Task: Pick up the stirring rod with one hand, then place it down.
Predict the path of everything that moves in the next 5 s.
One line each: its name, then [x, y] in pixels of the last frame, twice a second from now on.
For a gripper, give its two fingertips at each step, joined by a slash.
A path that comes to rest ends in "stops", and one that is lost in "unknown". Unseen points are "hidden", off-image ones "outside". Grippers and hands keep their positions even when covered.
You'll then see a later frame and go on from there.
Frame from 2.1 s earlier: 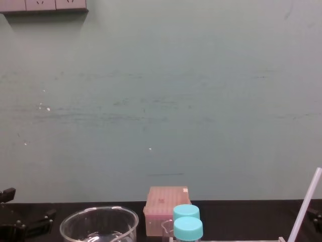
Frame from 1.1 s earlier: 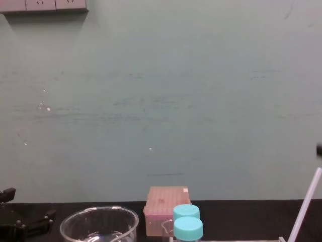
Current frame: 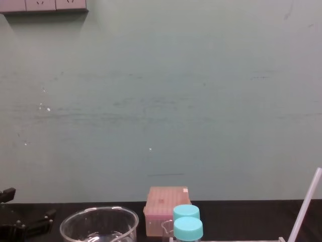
white stirring rod: [300, 220] [300, 220] [300, 220] [300, 220] [300, 220] [300, 220] [300, 220] [300, 219] [295, 180] [290, 141] [284, 125]
right gripper: outside outside outside [290, 176]/[321, 198] [286, 178]/[321, 203] [288, 180]/[317, 201] [296, 186]/[311, 198] [303, 189]/[307, 192] [298, 145]/[301, 147] [293, 101]/[295, 103] [285, 83]/[287, 84]

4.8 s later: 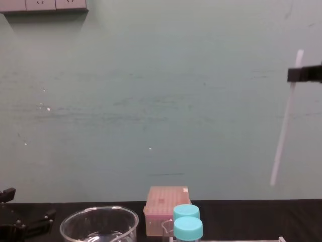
white stirring rod: [287, 117] [281, 137] [278, 146] [277, 147] [277, 147] [277, 147] [277, 147] [277, 147] [277, 147] [279, 144] [286, 138]
right gripper: [289, 75]/[292, 76] [279, 95]/[281, 95] [273, 105]/[276, 104] [273, 107]/[275, 106] [273, 106]/[275, 105] [273, 106]/[275, 105] [273, 106]/[275, 105] [273, 106]/[275, 105] [273, 106]/[275, 105] [276, 102]/[278, 101] [283, 93]/[286, 93]

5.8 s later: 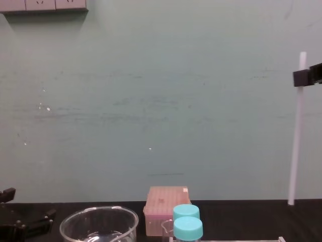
white stirring rod: [297, 129] [305, 146] [297, 161] [288, 178] [281, 198] [280, 217] [279, 224] [279, 226] [277, 226] [270, 226] [267, 228]
right gripper: [295, 79]/[298, 79] [301, 88]/[304, 88] [294, 102]/[297, 101] [284, 122]/[287, 120] [275, 145]/[278, 143] [274, 168]/[277, 166] [272, 178]/[276, 175] [272, 180]/[276, 178] [271, 180]/[276, 177] [263, 183]/[277, 174] [260, 185]/[282, 172]

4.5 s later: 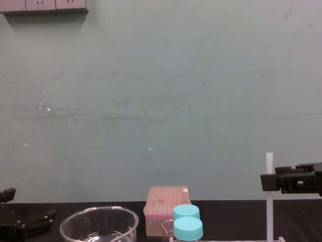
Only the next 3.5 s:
right gripper: [263, 183]/[277, 174] [260, 185]/[282, 172] [260, 170]/[280, 160] [264, 115]/[285, 114] [272, 81]/[302, 86] [278, 121]/[317, 119] [275, 154]/[314, 150] [276, 152]/[314, 148]

